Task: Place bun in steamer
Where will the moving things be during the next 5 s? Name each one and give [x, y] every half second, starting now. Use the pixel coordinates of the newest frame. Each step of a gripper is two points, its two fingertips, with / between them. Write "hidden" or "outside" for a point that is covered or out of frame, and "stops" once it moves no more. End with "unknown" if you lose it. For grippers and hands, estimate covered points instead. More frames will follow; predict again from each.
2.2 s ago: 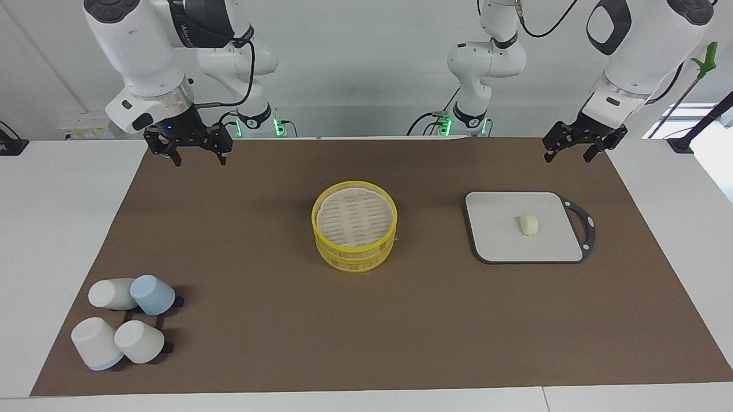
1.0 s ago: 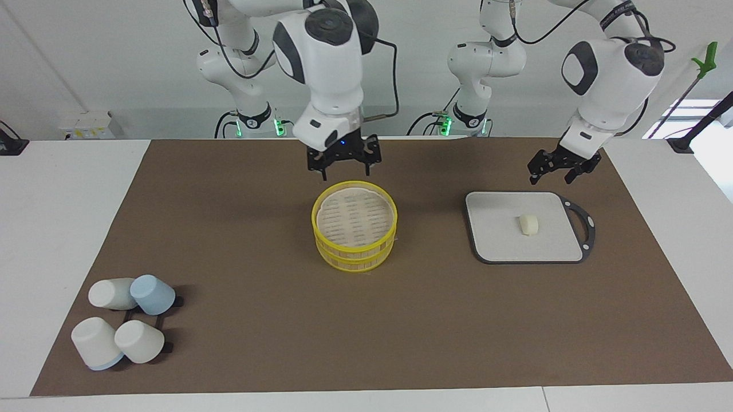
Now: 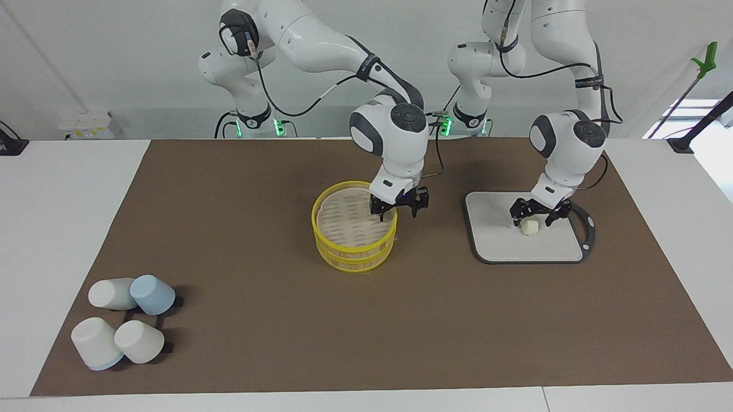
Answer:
yellow-rimmed steamer lid: [355, 220] [351, 220] [282, 217] [193, 196] [179, 192] [175, 191] [178, 195] [267, 193] [339, 205] [348, 209] [351, 213]
small white bun: [528, 224] [531, 225] [536, 222] [464, 218] [420, 222] [381, 228] [368, 230] [368, 230] hidden hidden hidden
robot's left gripper: [517, 225]/[547, 225] [521, 230]/[539, 230] [531, 226]/[538, 227] [462, 222]/[470, 220] [371, 220]/[378, 218] [365, 235]/[374, 233] [360, 228]/[389, 221] [485, 191]/[515, 180] [555, 172]/[588, 167] [562, 162]/[597, 161] [564, 153]/[600, 152]
robot's right gripper: [382, 220]/[412, 217] [392, 219]/[398, 219] [342, 210]/[345, 210] [241, 177]/[245, 176] [219, 175]/[223, 174] [226, 175]/[229, 174] [228, 176]/[231, 175] [309, 178]/[312, 178] [382, 198]/[384, 197] [388, 205]/[391, 205] [392, 212]/[395, 211]

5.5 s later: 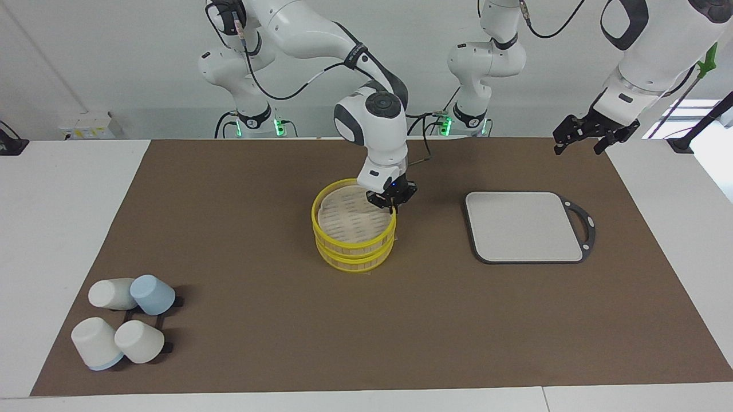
robot's right gripper: [392, 214]/[394, 213] [391, 214]/[394, 213] [391, 214]/[394, 213] [391, 214]/[393, 214] [393, 218]/[395, 217] [394, 219]/[396, 218] [392, 226]/[411, 219] [379, 219]/[410, 208] [308, 197]/[344, 190] [242, 154]/[281, 146] [204, 160]/[245, 155]

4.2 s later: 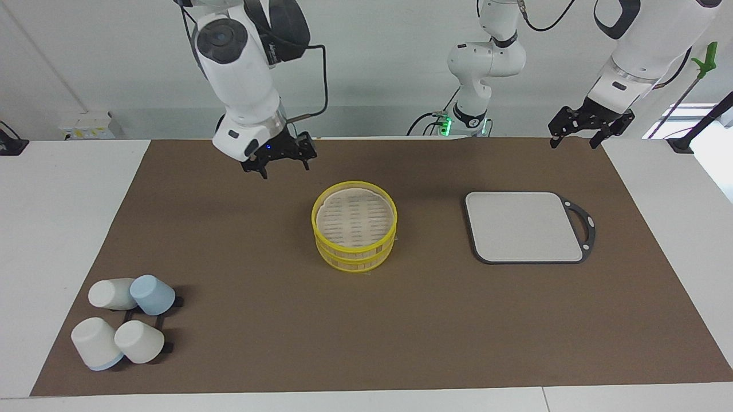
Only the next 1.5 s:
robot's right gripper: [266, 176]/[305, 168] [227, 152]/[267, 145] [200, 157]/[240, 153] [181, 160]/[222, 157]

